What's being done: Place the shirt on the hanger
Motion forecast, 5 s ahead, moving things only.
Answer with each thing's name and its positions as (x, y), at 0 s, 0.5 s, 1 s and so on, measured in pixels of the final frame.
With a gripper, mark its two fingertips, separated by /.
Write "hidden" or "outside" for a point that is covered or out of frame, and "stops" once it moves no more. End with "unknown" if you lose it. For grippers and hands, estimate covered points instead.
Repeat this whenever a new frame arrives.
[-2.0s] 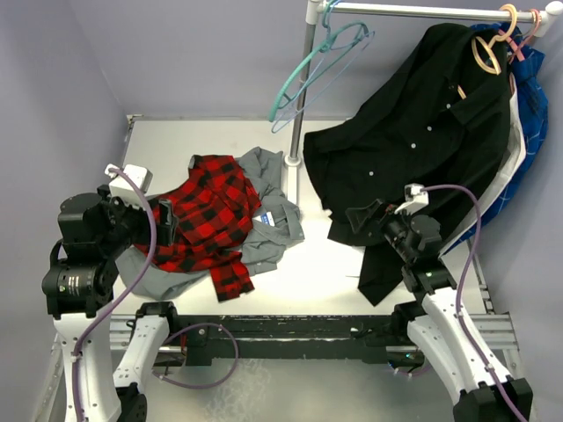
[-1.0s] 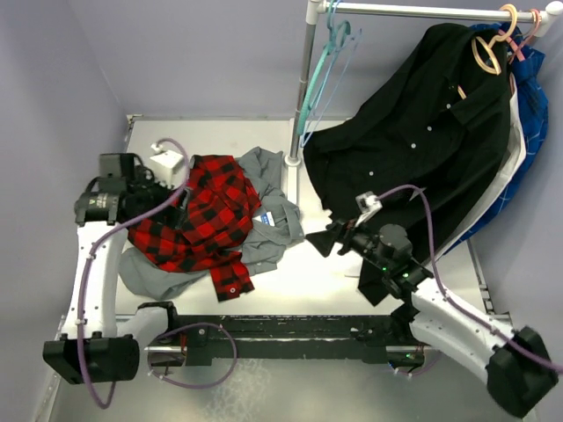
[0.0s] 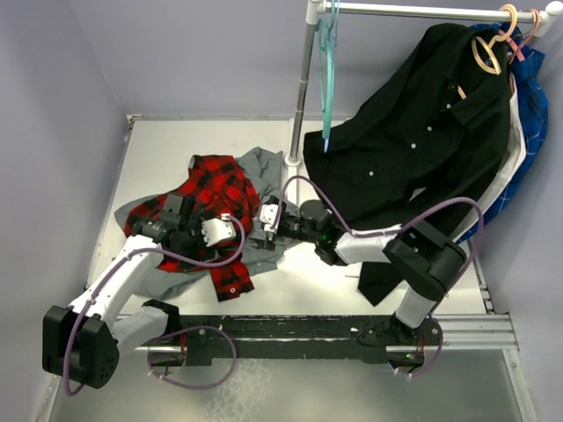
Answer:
robot's left gripper: (188, 232)/(196, 260) (172, 228)/(187, 254) (174, 245)/(185, 269) (172, 247)/(177, 256) (170, 248)/(170, 248) (168, 234)/(169, 236) (158, 199)/(158, 199) (113, 148)/(129, 167) (206, 207)/(211, 240) (200, 204)/(216, 232) (195, 214)/(209, 236)
robot's right gripper: (248, 238)/(254, 209) (240, 249)/(240, 223) (236, 237)/(236, 228) (242, 221)/(242, 221) (261, 192)/(261, 192) (277, 175)/(277, 175) (278, 173)/(278, 173) (276, 173)/(276, 173) (274, 172)/(274, 172) (275, 176)/(275, 176) (275, 176)/(275, 176)

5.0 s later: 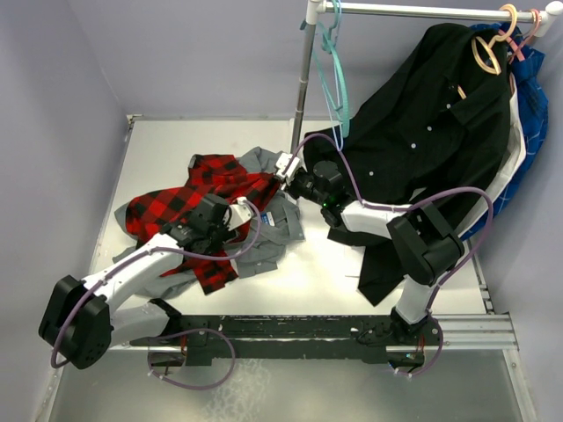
red and black plaid shirt: (201, 217) (201, 217) (202, 214) (203, 210) (200, 210) (212, 247) (211, 247) (214, 242) (244, 212) (252, 254) (255, 253)
robot's left gripper: (195, 213)/(209, 235) (192, 205)/(192, 205) (198, 188)/(198, 188) (158, 121)/(158, 121) (157, 92)/(157, 92) (219, 216)/(219, 216) (220, 207)/(220, 207) (213, 197)/(213, 197) (218, 165)/(218, 166) (248, 220)/(248, 220) (250, 210)/(250, 211)
robot's right gripper: (275, 176)/(275, 176) (272, 179)/(272, 179) (254, 183)/(254, 183) (286, 98)/(286, 98) (319, 71)/(319, 71) (261, 277)/(272, 243) (246, 252)/(259, 227) (257, 214)/(258, 214) (275, 136)/(275, 136) (276, 260)/(276, 260) (293, 245)/(293, 245)

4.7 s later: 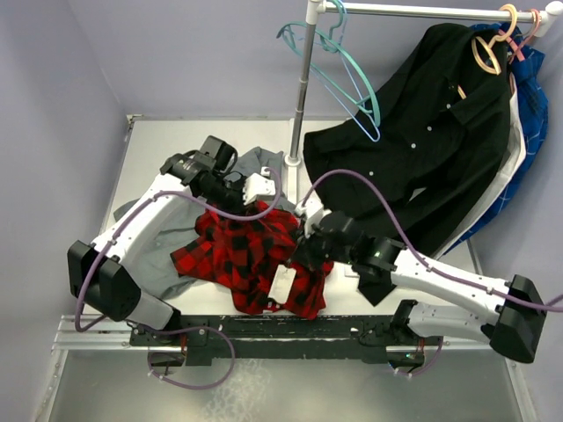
red and black plaid shirt: (256, 258) (255, 249) stops
robot's left gripper: (245, 217)/(245, 217) (256, 194)/(258, 201) (229, 168)/(243, 194) (233, 247)/(236, 279) (235, 248)/(239, 271) (226, 254)/(226, 254) (216, 215)/(216, 220) (210, 171)/(213, 181) (228, 229)/(230, 260) (225, 242)/(228, 256) (224, 248)/(224, 248)
robot's right gripper: (292, 255)/(292, 255) (298, 236)/(298, 236) (313, 227)/(313, 227) (314, 225)/(314, 225) (315, 223)/(315, 223) (316, 223)/(316, 223) (316, 222)/(316, 222) (314, 222)/(314, 222) (313, 225)/(313, 225) (306, 220)/(327, 212) (326, 195)/(353, 180)

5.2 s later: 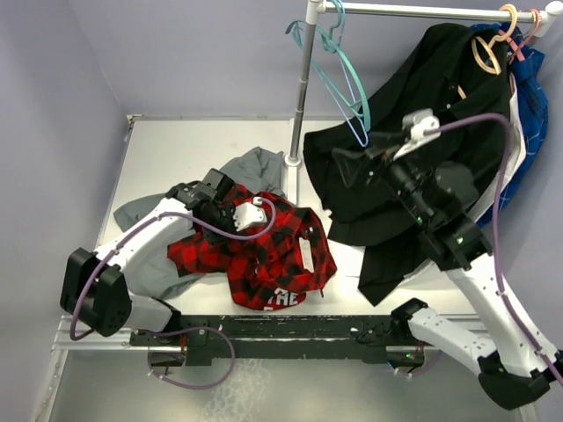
light blue wire hanger: (338, 72) (338, 72) (338, 72) (338, 72) (337, 73) (343, 68) (362, 69) (389, 108) (402, 200) (396, 257) (377, 275)
teal plastic hanger: (334, 62) (334, 62) (334, 62) (323, 65) (332, 66) (336, 65) (340, 65) (334, 67) (331, 66) (324, 64) (321, 61)
robot's left gripper: (223, 241)/(223, 241) (221, 213)/(221, 213) (221, 198)/(221, 198) (220, 189)/(221, 190) (220, 187)/(221, 190) (221, 186)/(223, 191) (209, 164)/(222, 185) (247, 171)/(259, 203) (267, 201)/(279, 231) (294, 207)/(305, 236) (286, 222)/(288, 229)
robot's right gripper: (336, 149)/(368, 134) (391, 38)/(428, 34) (373, 62)/(398, 62) (344, 74)/(367, 71) (335, 81)/(352, 79) (341, 76)/(342, 76) (361, 70)/(361, 70) (394, 115)/(394, 115) (413, 215)/(413, 215) (399, 270)/(399, 270) (376, 291)/(376, 291)

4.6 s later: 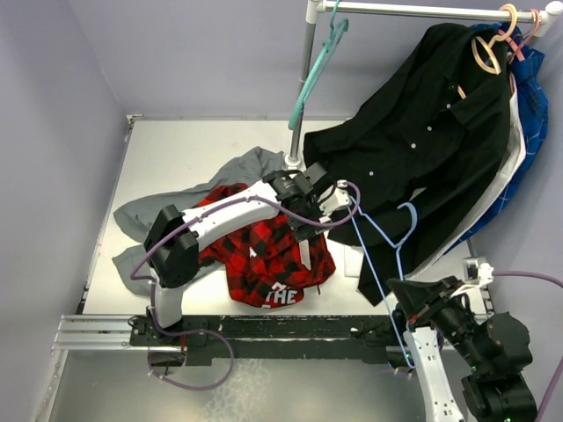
light blue wire hanger: (390, 265) (373, 279) (359, 275) (350, 247) (344, 227) (334, 216) (323, 210) (314, 208) (305, 207) (298, 207) (298, 206)
robot's left gripper: (293, 207)/(303, 235) (285, 224)/(286, 225) (274, 205)/(274, 205) (276, 204)/(276, 204) (277, 203)/(277, 203) (284, 191)/(284, 192) (285, 188)/(285, 189) (285, 192)/(285, 193) (285, 193)/(285, 194) (286, 195)/(287, 198) (225, 136)/(243, 162)
robot's right gripper: (391, 277)/(391, 277) (373, 294)/(373, 294) (361, 284)/(362, 284) (353, 247)/(353, 247) (347, 233)/(347, 233) (340, 216)/(340, 216) (321, 216)/(321, 216) (318, 213)/(318, 213) (308, 210)/(308, 210) (302, 205)/(302, 206) (302, 205)/(303, 205)

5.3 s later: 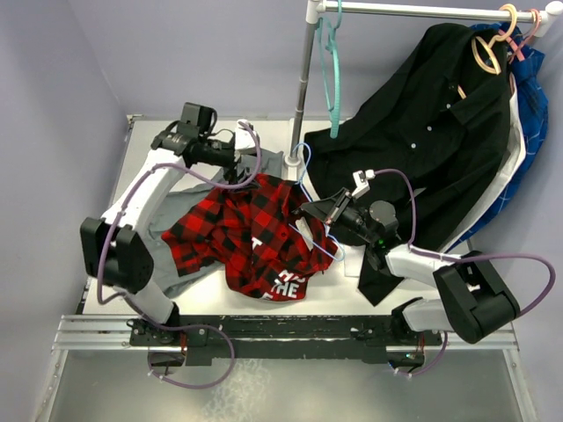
red and black plaid shirt: (254, 235) (254, 235) (254, 235) (254, 235) (254, 235) (250, 239) (244, 240) (240, 234) (239, 232) (240, 230) (242, 225)
light blue wire hanger: (297, 206) (297, 206) (297, 206) (298, 207) (298, 207) (287, 218) (264, 227) (257, 216) (260, 210) (263, 202) (266, 193)
robot's left gripper: (262, 156)/(263, 186) (277, 154)/(273, 178) (281, 177)/(273, 198) (295, 196)/(287, 210) (292, 200)/(288, 208) (280, 203)/(275, 214) (261, 207)/(255, 220) (252, 190)/(248, 203) (254, 186)/(250, 199) (256, 182)/(253, 194) (249, 173)/(249, 186)
robot's right gripper: (302, 204)/(302, 204) (301, 206)/(301, 206) (301, 206)/(301, 206) (302, 205)/(302, 205) (301, 205)/(301, 205) (301, 207)/(310, 200) (341, 187)/(358, 184) (319, 240)/(330, 236) (300, 241)/(310, 238) (297, 238)/(297, 238) (313, 222)/(313, 222)

